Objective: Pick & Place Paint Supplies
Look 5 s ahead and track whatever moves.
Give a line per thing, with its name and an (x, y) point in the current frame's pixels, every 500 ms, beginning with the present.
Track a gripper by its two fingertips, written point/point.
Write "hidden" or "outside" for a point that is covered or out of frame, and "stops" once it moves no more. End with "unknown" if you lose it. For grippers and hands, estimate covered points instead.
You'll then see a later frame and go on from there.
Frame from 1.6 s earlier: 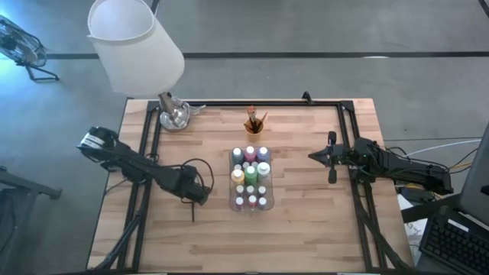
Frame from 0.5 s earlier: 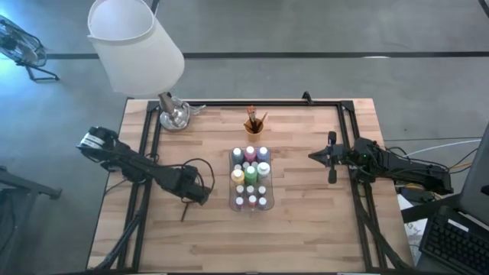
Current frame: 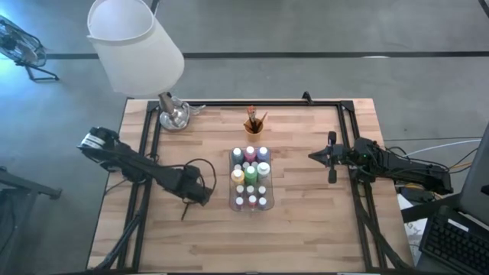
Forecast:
dark paintbrush: (187, 205) (191, 191) (195, 177) (201, 160) (211, 143) (224, 126) (241, 110) (255, 104) (261, 106) (259, 111) (257, 117)
robot's left gripper: (194, 189)/(194, 189) (199, 183)/(199, 183) (203, 165)/(203, 165) (207, 143)/(207, 143) (219, 126)/(219, 126) (232, 109)/(232, 109) (252, 98)/(252, 98) (264, 96)/(264, 96) (266, 96)/(266, 96) (262, 103)/(262, 103) (261, 110)/(261, 110)

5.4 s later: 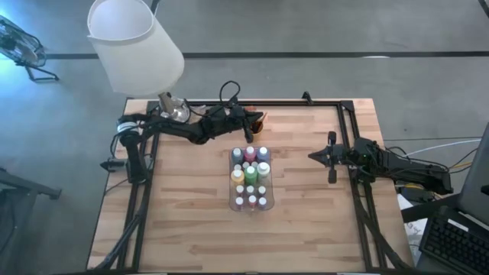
robot's left gripper: (262, 114)/(262, 114) (261, 118)/(261, 119) (260, 121)/(261, 121) (260, 121)/(260, 122) (260, 122)/(260, 122) (260, 121)/(261, 123) (262, 117)/(264, 120) (260, 110)/(261, 112) (251, 103)/(252, 106) (238, 105)/(239, 108) (225, 125)/(225, 128)

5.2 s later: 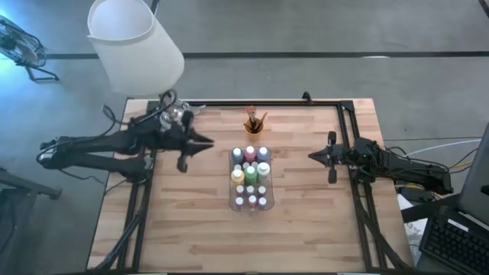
robot's left gripper: (216, 140)/(215, 143) (194, 155)/(194, 159) (193, 163)/(193, 166) (194, 158)/(194, 161) stops

